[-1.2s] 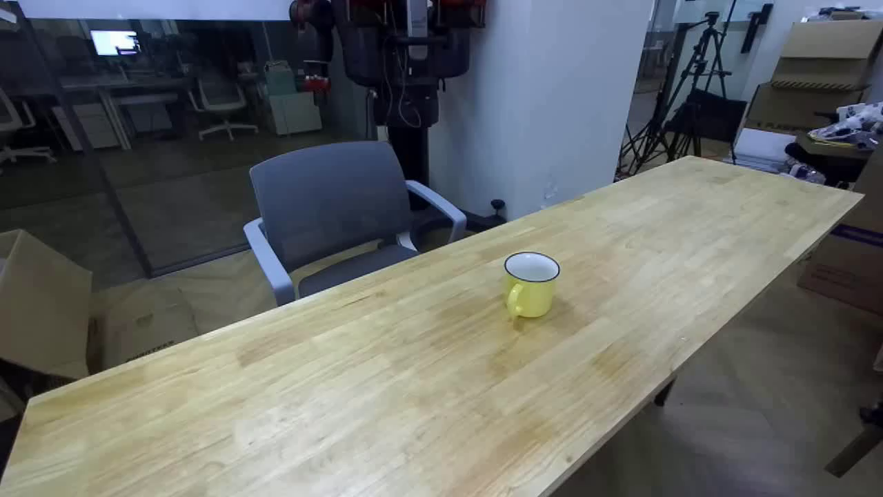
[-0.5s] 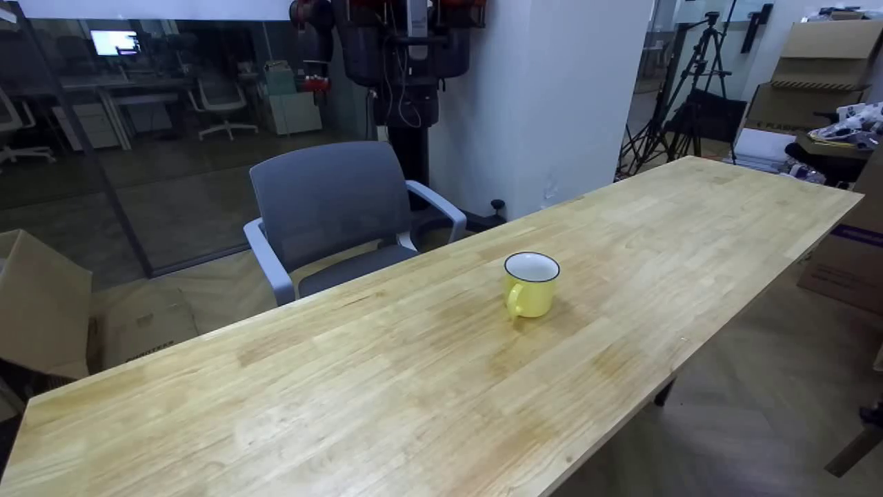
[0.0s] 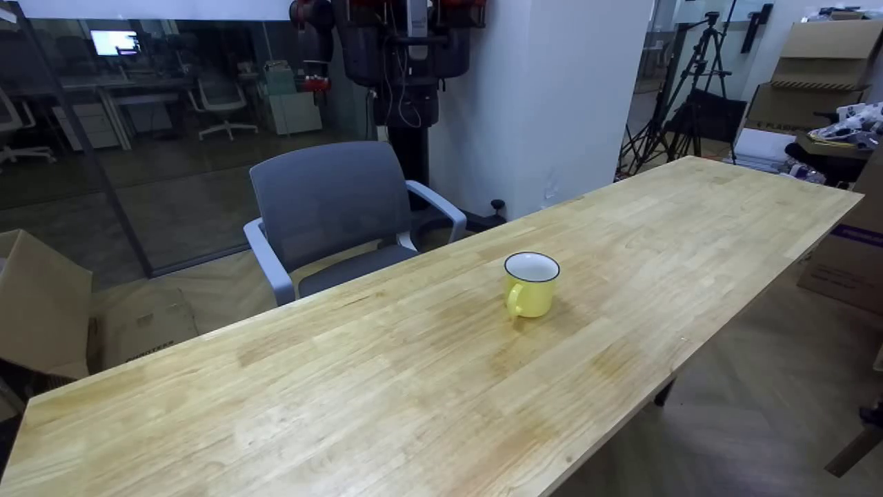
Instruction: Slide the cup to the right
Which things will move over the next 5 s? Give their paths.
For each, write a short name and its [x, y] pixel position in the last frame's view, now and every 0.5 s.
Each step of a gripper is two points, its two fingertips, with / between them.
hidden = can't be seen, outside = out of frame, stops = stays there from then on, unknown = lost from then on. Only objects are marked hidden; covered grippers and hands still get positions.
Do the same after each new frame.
black two-finger gripper: outside outside outside [538, 65]/[624, 63] [574, 132]/[648, 128] [583, 151]/[655, 147] [564, 179]/[630, 175] [536, 216]/[593, 214] [519, 253]/[573, 247] [528, 277]/[579, 268] [542, 280]/[571, 275]

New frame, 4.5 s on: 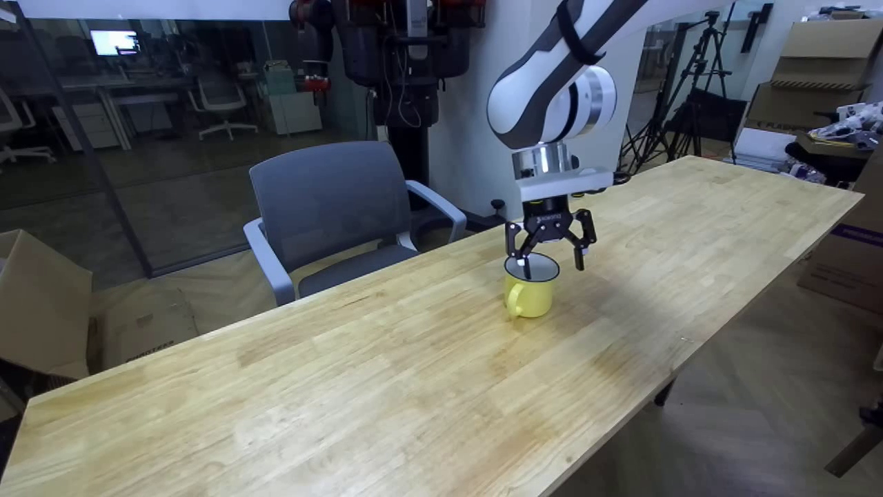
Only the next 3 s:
yellow cup: [531, 286] [531, 286] [528, 285] [526, 284] [533, 278] [550, 267] [570, 257]
black two-finger gripper: [528, 279]/[579, 269] [543, 280]/[570, 276] [547, 275]/[560, 273] [548, 271]/[555, 270] [554, 266]/[561, 265] [571, 256]/[577, 256] [590, 246]/[596, 247]

